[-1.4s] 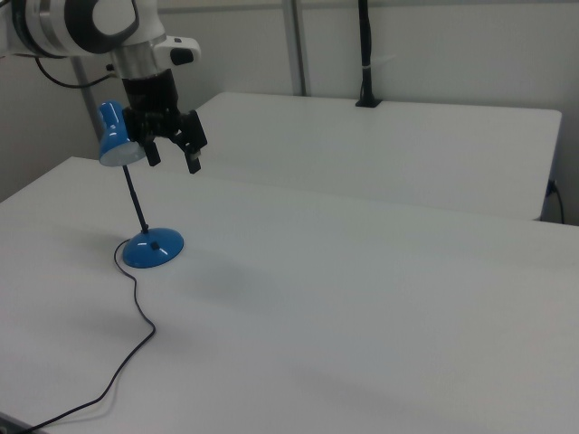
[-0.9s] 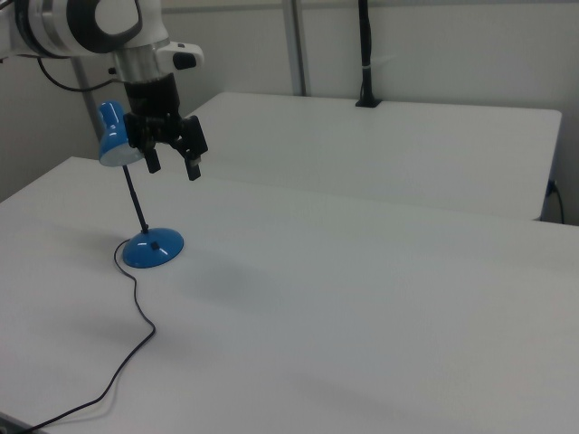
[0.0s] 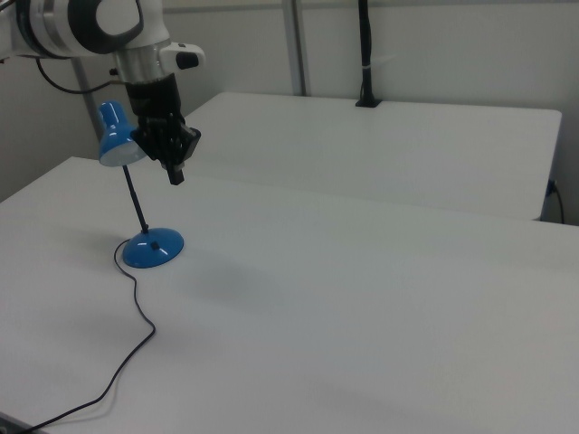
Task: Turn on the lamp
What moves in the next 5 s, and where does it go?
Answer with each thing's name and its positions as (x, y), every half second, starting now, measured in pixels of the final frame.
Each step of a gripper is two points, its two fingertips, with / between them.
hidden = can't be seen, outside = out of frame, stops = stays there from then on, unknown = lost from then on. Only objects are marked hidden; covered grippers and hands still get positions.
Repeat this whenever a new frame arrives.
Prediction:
gripper: (179, 183)/(179, 183) (179, 191)/(179, 191) (160, 224)/(159, 224) (157, 235)/(157, 235) (154, 240)/(154, 240) (155, 239)/(154, 240) (154, 240)/(154, 240) (155, 237)/(154, 237) (172, 243)/(172, 243) (202, 240)/(202, 240) (203, 194)/(193, 193)

